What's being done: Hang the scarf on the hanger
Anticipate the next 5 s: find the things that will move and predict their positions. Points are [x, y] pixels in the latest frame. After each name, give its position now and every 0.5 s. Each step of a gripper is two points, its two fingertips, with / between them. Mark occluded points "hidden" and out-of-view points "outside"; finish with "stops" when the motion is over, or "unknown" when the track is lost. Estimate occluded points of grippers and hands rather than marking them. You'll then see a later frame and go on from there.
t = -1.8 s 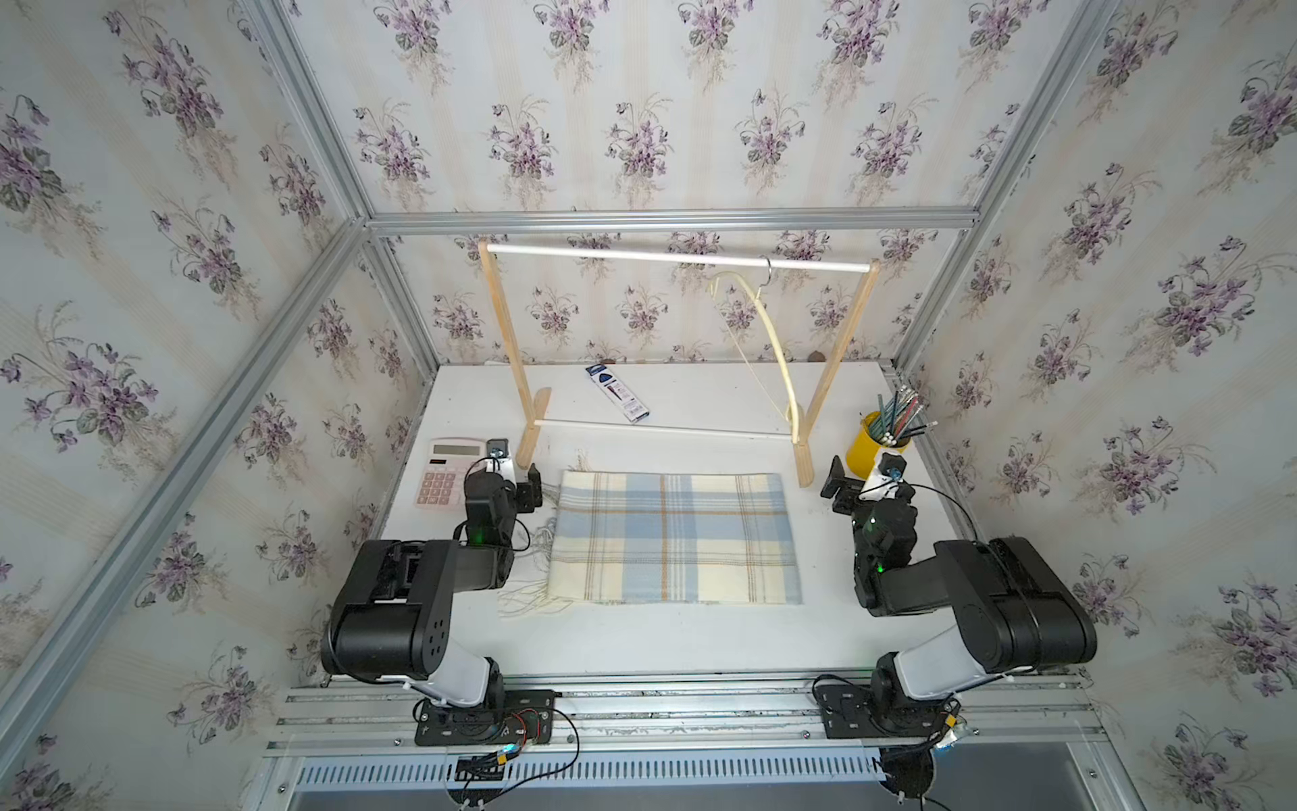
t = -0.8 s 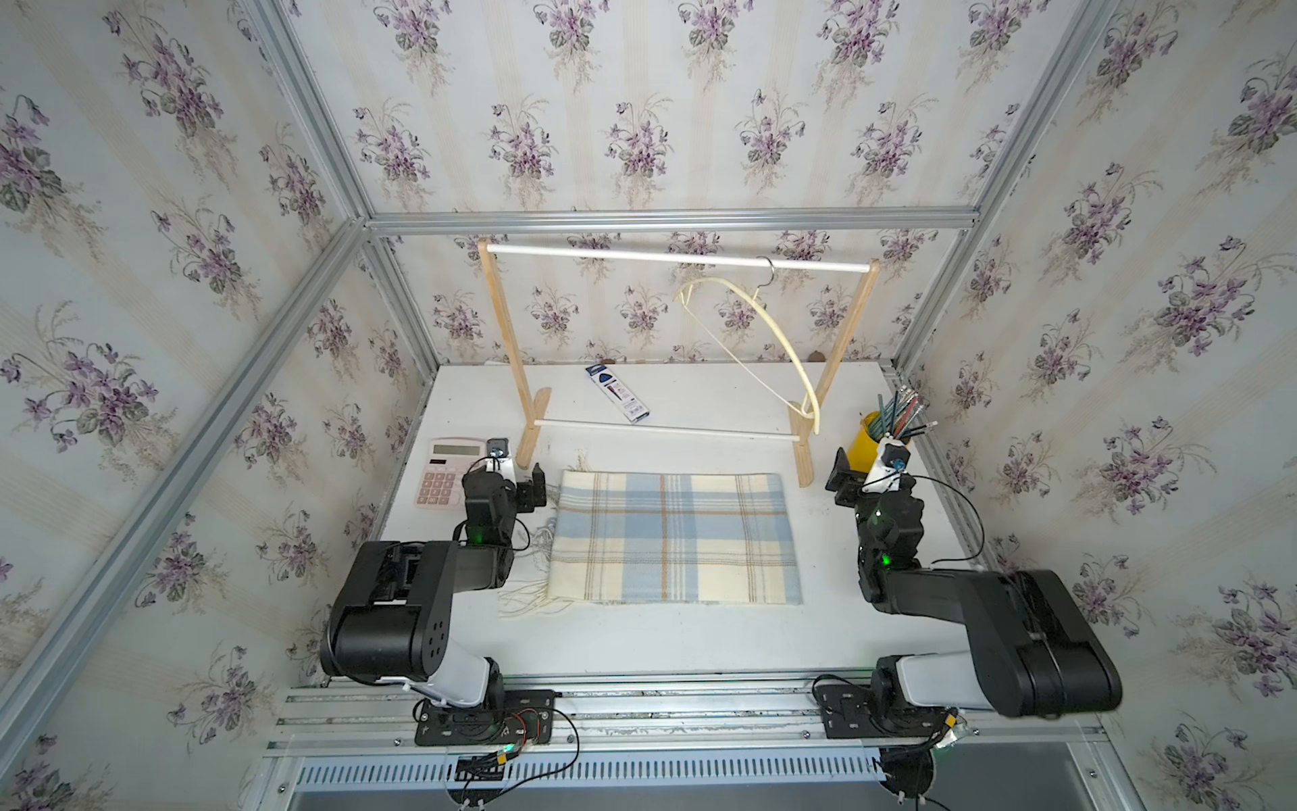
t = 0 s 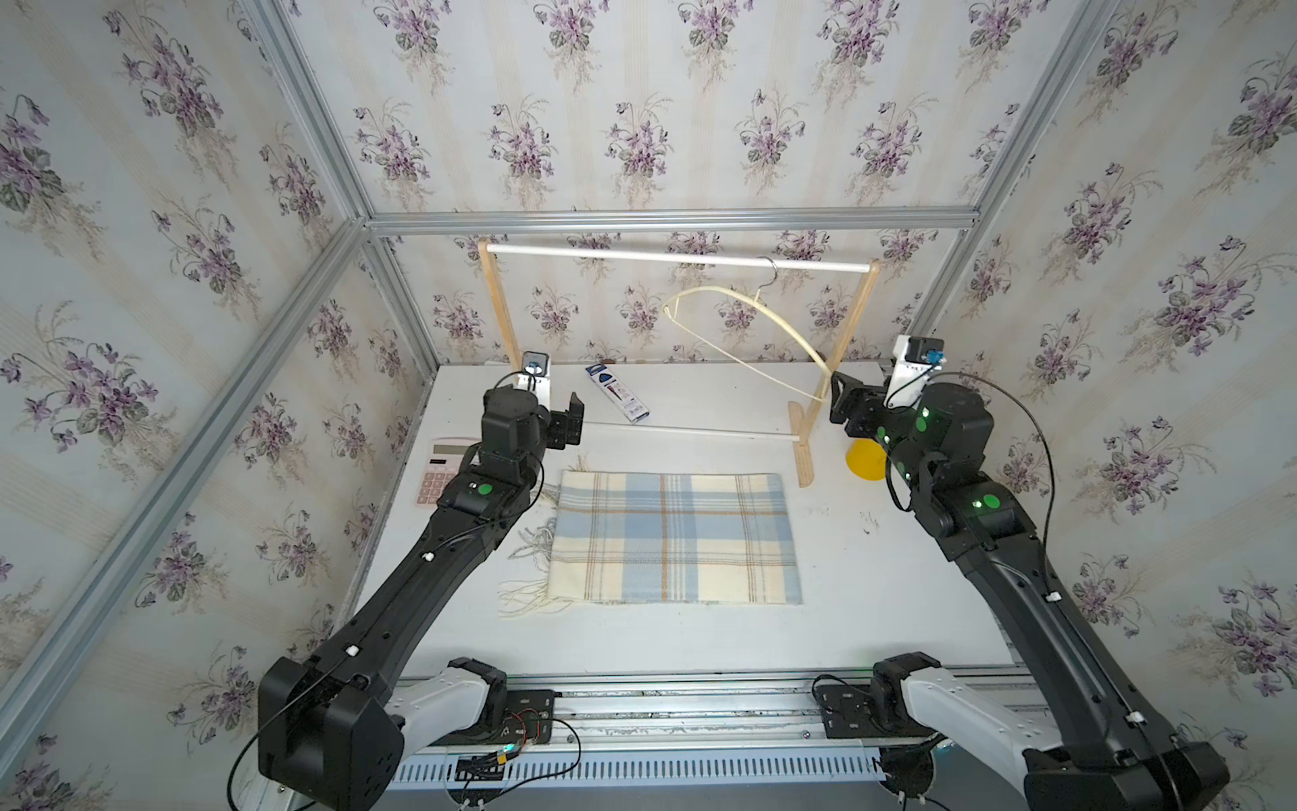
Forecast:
cream clothes hanger: [758, 339] [758, 339] [761, 340] [760, 344] [761, 346] [763, 345] [765, 336] [768, 326] [744, 342] [708, 374] [679, 399]
robot's left gripper: [514, 388]/[573, 397] [539, 432]/[597, 435] [534, 450]/[592, 446] [533, 455]/[591, 451] [534, 456]/[591, 452] [534, 456]/[591, 452] [535, 454]/[590, 450] [536, 449]/[590, 446] [565, 419]/[622, 419] [613, 432]/[662, 430] [646, 409]/[694, 394]
robot's right gripper: [833, 375]/[884, 379] [784, 331]/[838, 319] [766, 348]/[812, 330] [770, 368]/[812, 351] [774, 379]/[807, 365] [777, 385]/[804, 373] [779, 381]/[785, 378] [783, 360]/[789, 358] [770, 394]/[776, 392] [716, 436]/[722, 433] [700, 446]/[706, 443]

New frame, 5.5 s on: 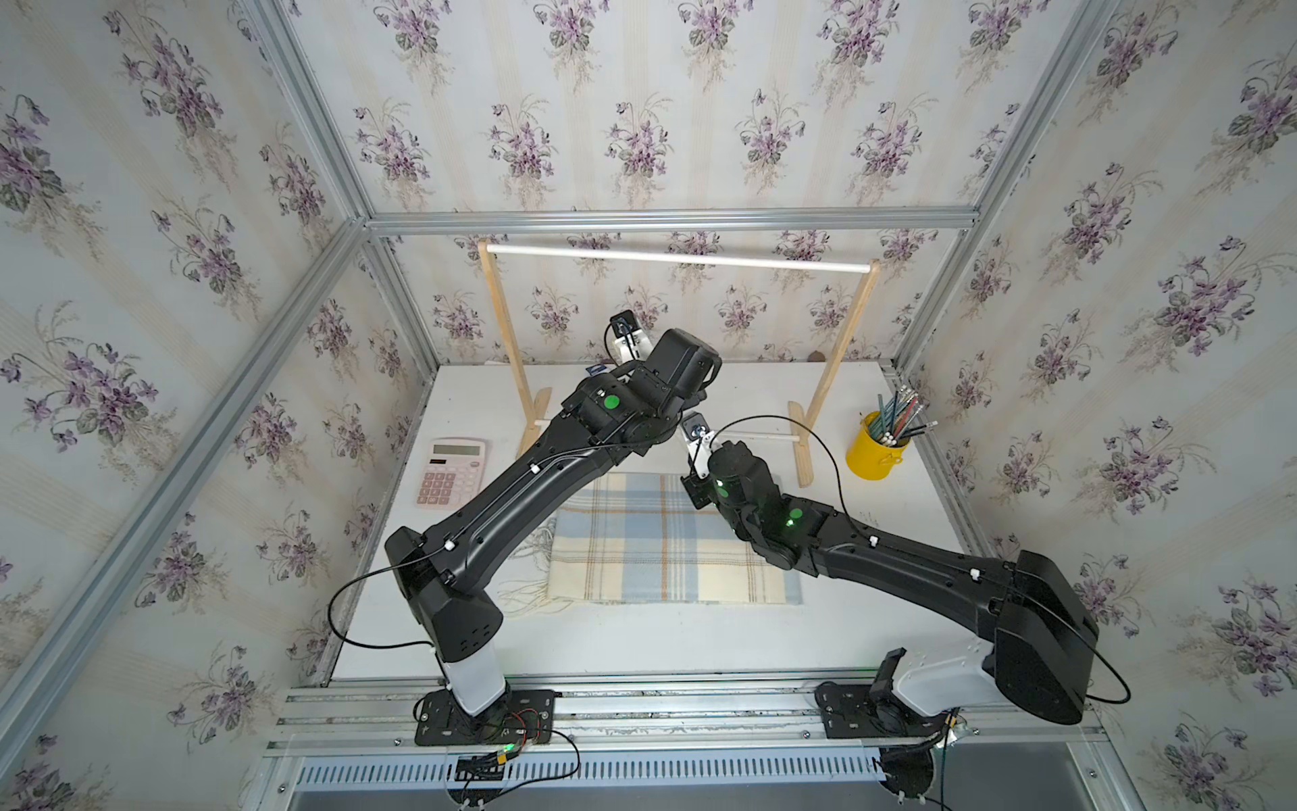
robot's left gripper: [635, 389]/[682, 370] [642, 391]/[683, 368] [635, 391]/[673, 367] [656, 379]/[694, 357] [664, 371]/[702, 350] [660, 363]/[686, 350] [657, 363]/[680, 351] [654, 363]/[678, 351] [636, 370]/[672, 354] [639, 379]/[674, 363] [646, 376]/[671, 364]

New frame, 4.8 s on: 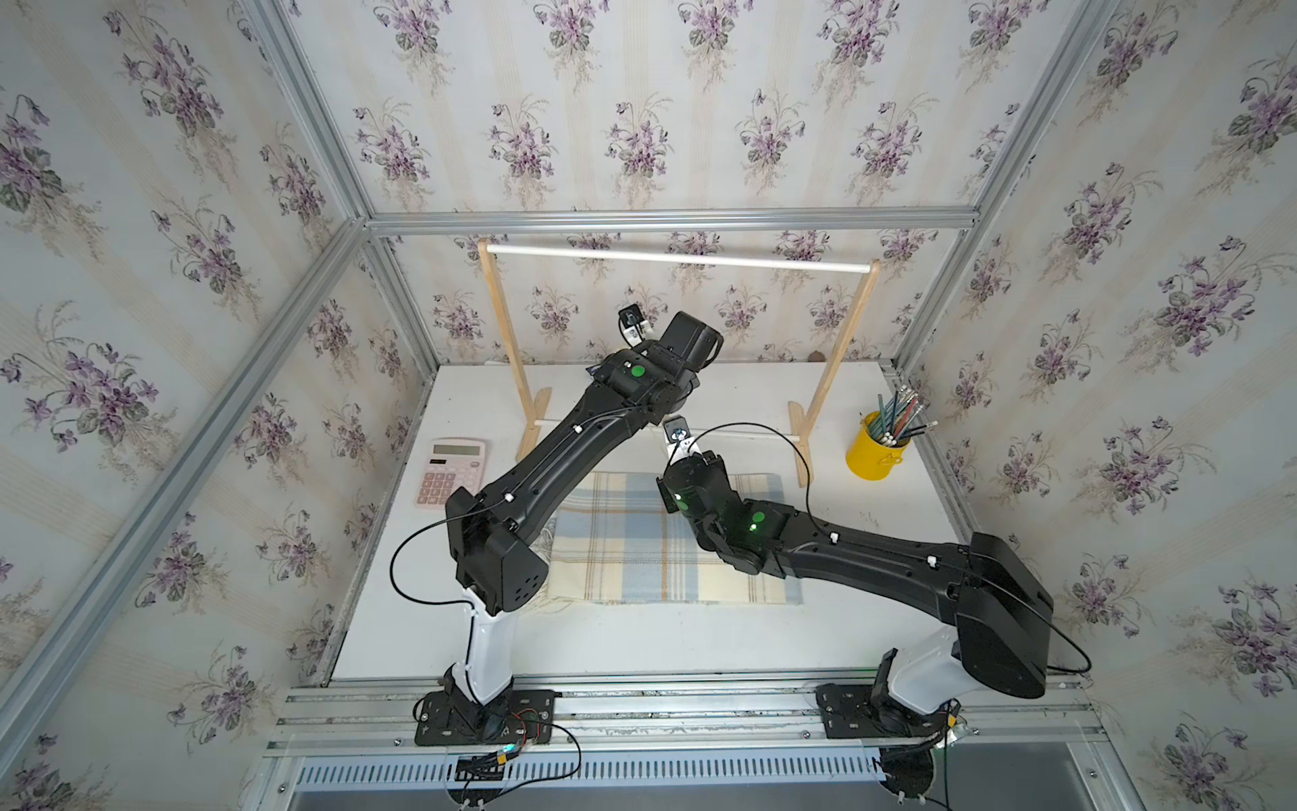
cream clothes hanger: hidden hidden hidden hidden hidden [681, 452] [640, 515] [628, 560] [648, 570] [689, 562] [691, 562]
robot's left gripper: [643, 379]/[673, 365] [649, 374]/[662, 368] [655, 375]/[658, 374] [653, 378]/[660, 375] [660, 380]/[667, 377] [661, 394]/[668, 392] [637, 473]/[646, 475] [639, 484]/[647, 485] [644, 498]/[652, 498] [679, 492]/[687, 492] [682, 495]/[690, 494]
robot's right gripper: [673, 452]/[680, 450] [675, 451]/[682, 448] [679, 454]/[685, 452] [680, 455]/[686, 453] [655, 462]/[710, 441] [701, 512]/[753, 494] [733, 547]/[778, 540] [747, 542]/[795, 543] [763, 544]/[807, 555] [756, 545]/[799, 553] [771, 546]/[813, 559]

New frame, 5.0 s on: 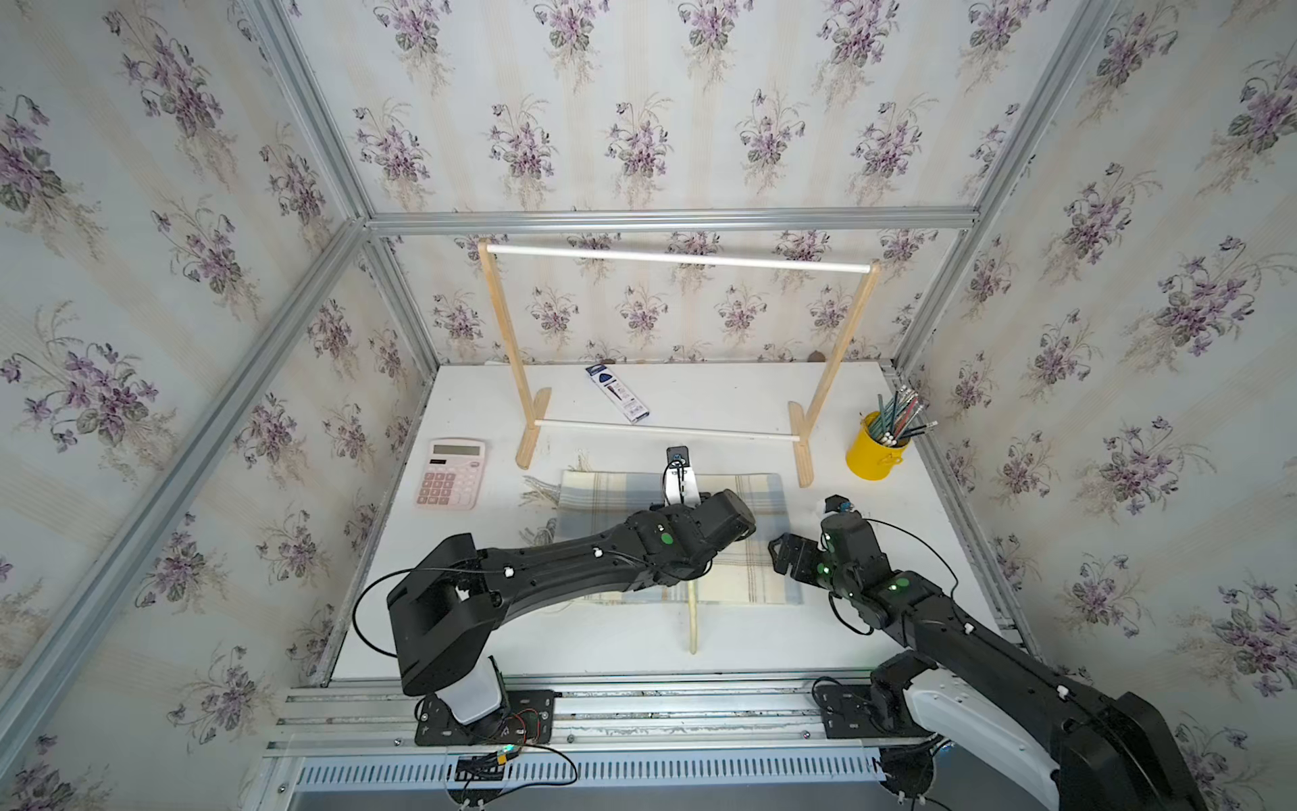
blue and cream plaid scarf: [667, 537] [667, 537] [667, 535] [669, 531] [669, 531] [669, 531] [669, 530] [668, 526] [663, 523] [653, 522] [645, 520]
robot's right gripper: [771, 546]/[813, 559] [768, 542]/[809, 555] [769, 554]/[805, 564] [771, 553]/[800, 561] [774, 552]/[786, 557] [776, 554]/[779, 555] [775, 554]/[778, 555] [769, 530]/[771, 530] [738, 526]/[740, 526] [703, 519]/[704, 519] [675, 520]/[676, 519]

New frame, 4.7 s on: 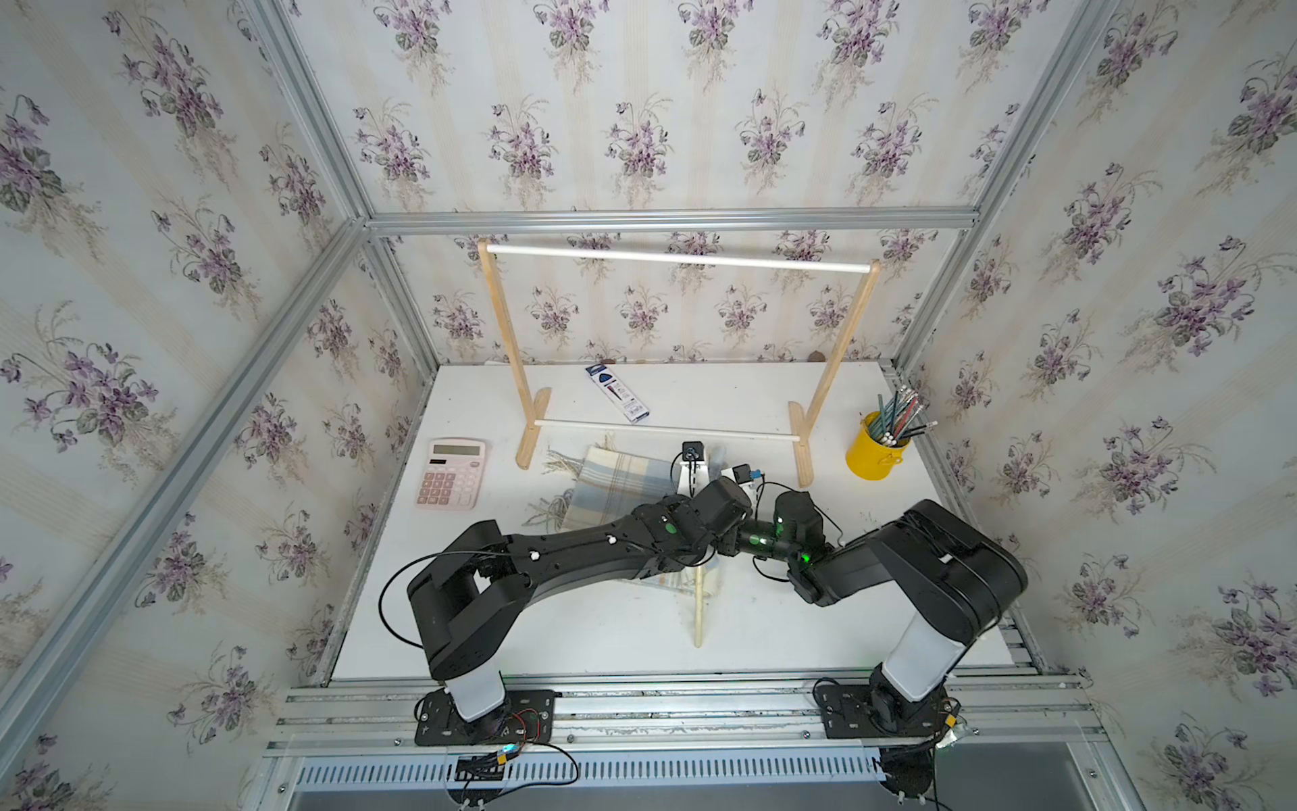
robot's right gripper: [686, 522]/[687, 522] [668, 518]/[669, 517] [662, 520]/[666, 520] [668, 525]/[682, 525] [683, 529]/[698, 527] [699, 532]/[716, 529] [728, 550]/[746, 547] [704, 552]/[723, 546] [690, 567]/[714, 564] [693, 560]/[716, 559] [698, 553]/[717, 553]

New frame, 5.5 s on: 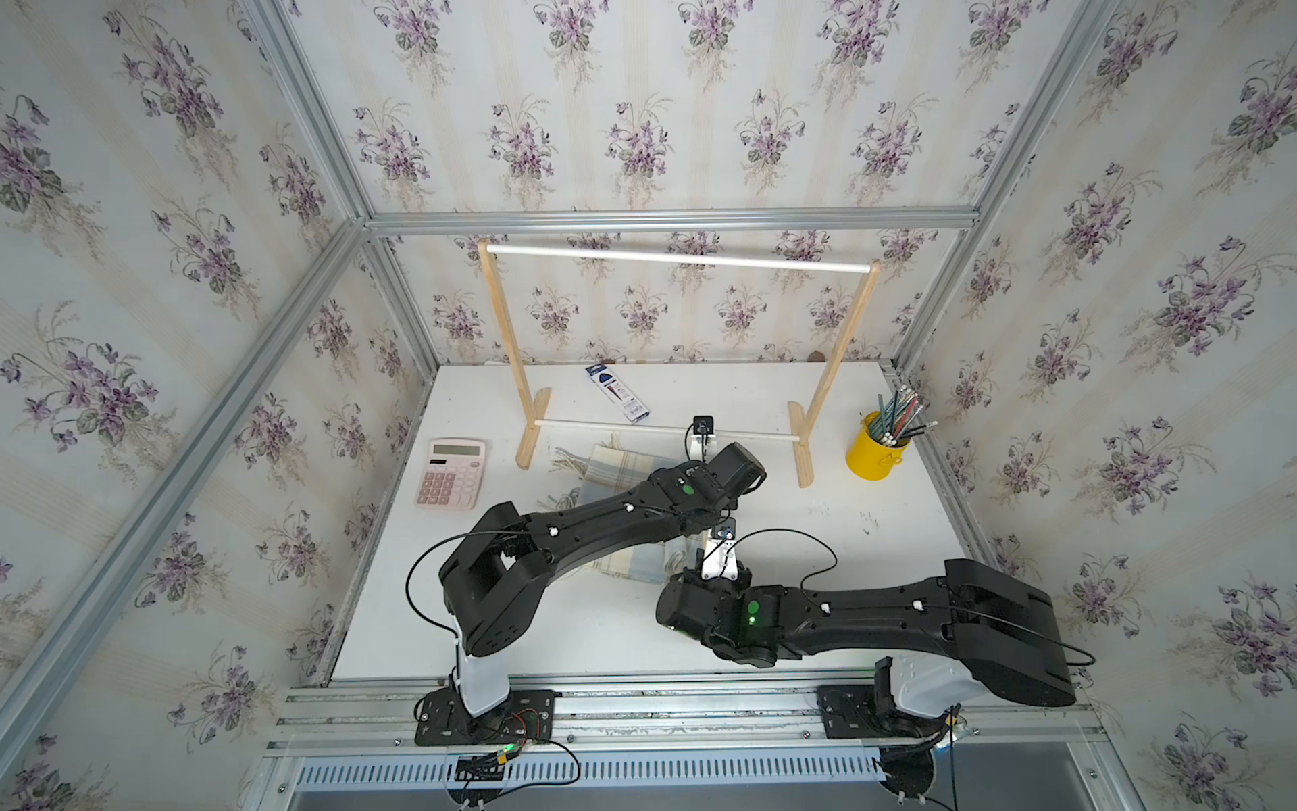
cream clothes hanger: [705, 527] [705, 527] [709, 525] [716, 517] [722, 494] [726, 456] [724, 439] [719, 438] stops
blue and cream plaid scarf: [651, 519] [651, 519] [652, 517] [657, 515] [663, 515] [673, 508] stops
robot's left gripper: [705, 477]/[712, 477] [687, 480]/[715, 480] [673, 463]/[717, 464] [658, 435]/[706, 437] [622, 488]/[662, 485] [645, 483]/[680, 480] [647, 462]/[676, 454] [664, 458]/[675, 444] [673, 457]/[688, 445] [689, 461]/[702, 451] [699, 457]/[707, 451]
robot's right gripper: [700, 551]/[707, 551] [704, 551]/[711, 551] [707, 552]/[714, 552] [710, 550]/[717, 550] [720, 535]/[727, 534] [721, 501]/[729, 500] [719, 476]/[727, 474] [717, 482]/[724, 481] stops

